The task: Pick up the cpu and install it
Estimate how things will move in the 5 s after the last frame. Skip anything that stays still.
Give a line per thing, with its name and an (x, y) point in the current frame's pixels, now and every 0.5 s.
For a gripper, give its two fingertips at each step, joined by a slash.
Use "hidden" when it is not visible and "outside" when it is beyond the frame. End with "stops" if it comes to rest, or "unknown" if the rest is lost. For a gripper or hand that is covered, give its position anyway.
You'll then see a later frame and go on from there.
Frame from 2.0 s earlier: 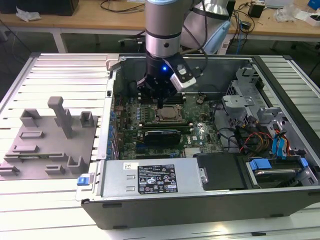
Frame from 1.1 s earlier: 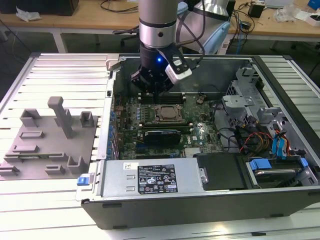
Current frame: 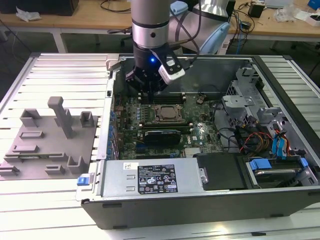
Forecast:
metal CPU socket lever: (153, 99) (153, 99) (153, 99) (153, 99) (153, 99) (153, 99) (153, 99) (156, 98) (161, 99) (165, 100) (165, 100)
gripper: (151, 101)/(150, 101) (150, 98)/(150, 98) (148, 95)/(147, 95) (146, 92)/(146, 92) (146, 92)/(146, 92) (146, 92)/(146, 92) (148, 92)/(148, 92) (154, 93)/(153, 93) (159, 94)/(159, 94) stops

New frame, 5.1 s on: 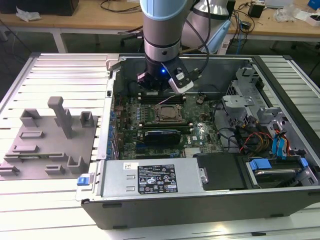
gripper: (160, 96)/(160, 96) (161, 97)/(161, 97) (164, 99)/(163, 99) (165, 100)/(165, 100) (165, 98)/(165, 98) (165, 99)/(165, 99) (165, 99)/(165, 99) (167, 100)/(167, 100) (168, 101)/(168, 101) stops

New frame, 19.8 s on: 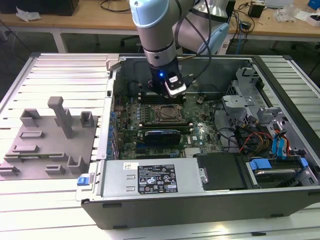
gripper: (172, 102)/(172, 102) (172, 102)/(172, 102) (169, 104)/(168, 104) (166, 106)/(166, 106) (167, 106)/(166, 106) (166, 107)/(165, 107) (165, 108)/(164, 108) (166, 110)/(166, 110) (169, 112)/(169, 112) stops

